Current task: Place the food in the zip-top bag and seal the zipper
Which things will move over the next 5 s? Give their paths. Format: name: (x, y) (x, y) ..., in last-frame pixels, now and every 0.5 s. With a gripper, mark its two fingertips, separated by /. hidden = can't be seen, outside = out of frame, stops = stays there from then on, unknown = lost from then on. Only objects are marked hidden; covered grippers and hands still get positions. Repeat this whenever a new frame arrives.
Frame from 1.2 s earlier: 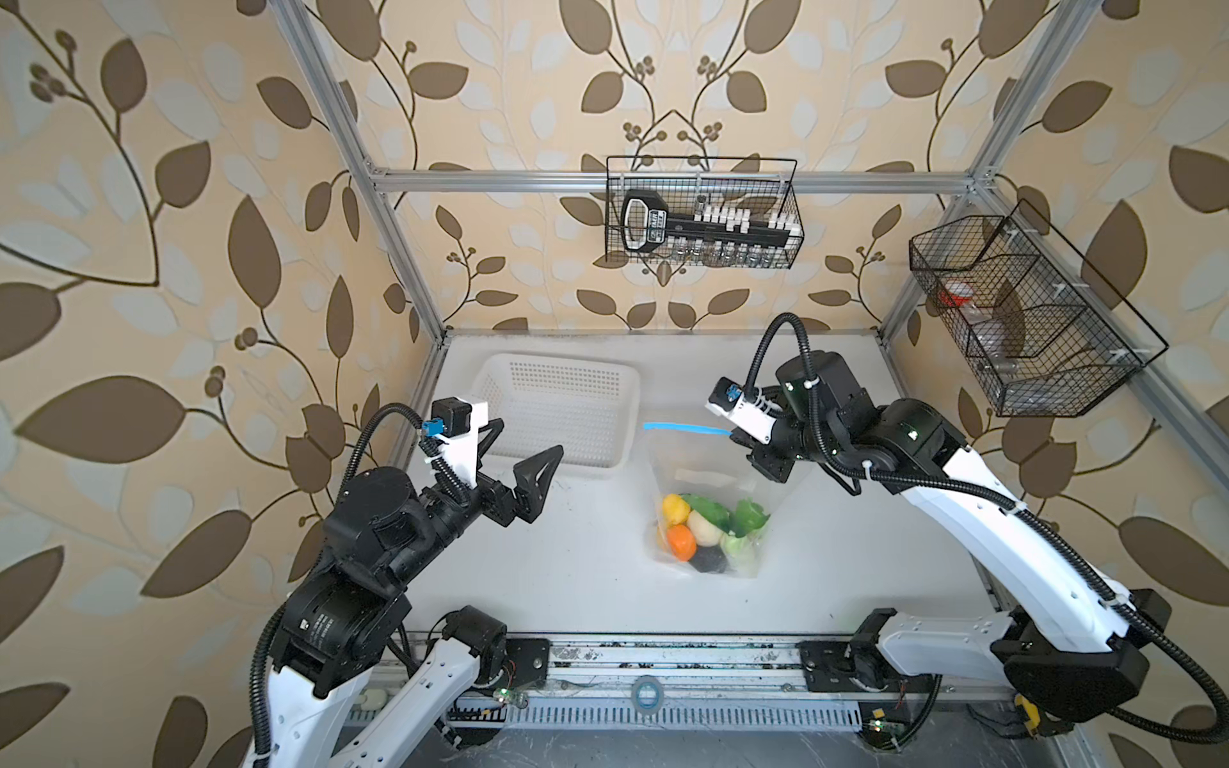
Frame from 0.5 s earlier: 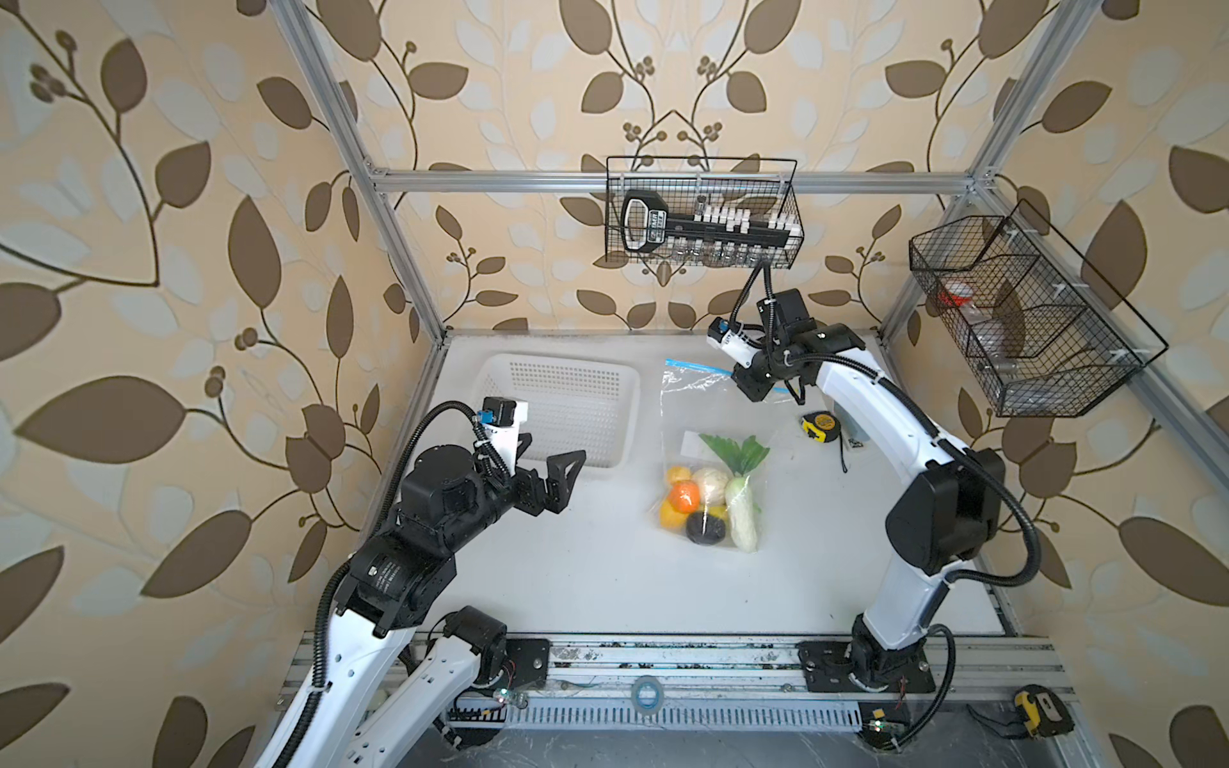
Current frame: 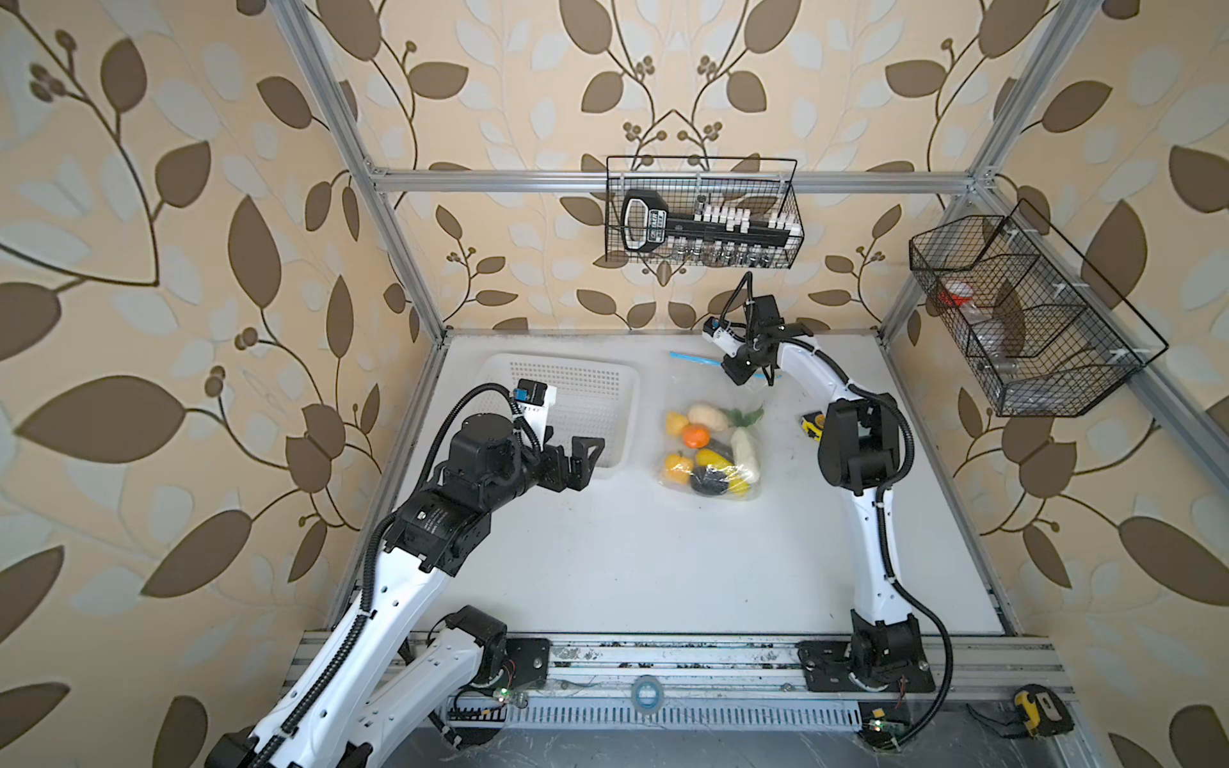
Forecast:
white plastic basket: (551, 411) (551, 411) (551, 411) (551, 411) (551, 411) (551, 406) (555, 383) (559, 372) stops
robot's left gripper: (554, 430)/(601, 442) (559, 427)/(605, 438) (544, 429)/(594, 438) (521, 465)/(572, 465) (532, 504)/(577, 490) (541, 474)/(584, 457) (554, 432)/(595, 414) (560, 424)/(599, 406) (524, 417)/(570, 400) (474, 468)/(520, 457) (479, 452)/(525, 445)
robot's right gripper: (725, 366)/(726, 365) (719, 354)/(726, 346) (718, 346)/(738, 328) (725, 379)/(752, 361) (705, 477)/(731, 457) (712, 477)/(738, 459) (724, 481)/(750, 466) (754, 461)/(783, 453) (796, 440)/(832, 440) (819, 446)/(855, 446) (822, 453)/(860, 456)

